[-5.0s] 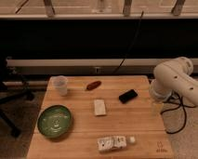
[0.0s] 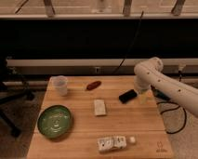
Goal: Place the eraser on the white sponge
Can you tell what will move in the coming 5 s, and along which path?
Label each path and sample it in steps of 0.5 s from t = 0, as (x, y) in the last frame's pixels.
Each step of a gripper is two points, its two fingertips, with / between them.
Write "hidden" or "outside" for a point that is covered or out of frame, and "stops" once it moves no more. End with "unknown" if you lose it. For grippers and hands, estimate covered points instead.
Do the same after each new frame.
robot's right gripper: (139, 104)/(131, 86) (139, 104)/(131, 87) (138, 104)/(129, 87) (136, 104)/(128, 88) (136, 103)/(127, 88) (135, 103)/(126, 88) (134, 103)/(125, 88) (134, 103)/(125, 89) (131, 101)/(126, 94) (130, 97)/(129, 96) (129, 96)/(128, 94)

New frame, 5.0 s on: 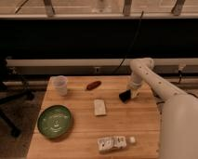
black eraser: (128, 96) (125, 97) (122, 97) (119, 97) (116, 98) (113, 98) (110, 99) (108, 99) (105, 99) (102, 100) (99, 100)
robot's right gripper: (129, 96)/(128, 94) (129, 95)/(128, 93) (127, 95)/(126, 93) (122, 96)/(121, 95) (118, 97)/(116, 96) (113, 98)/(112, 97) (110, 99)/(108, 97) (105, 99)/(104, 98) (103, 100)/(102, 99) (102, 100)/(100, 98) (102, 100)/(100, 98)

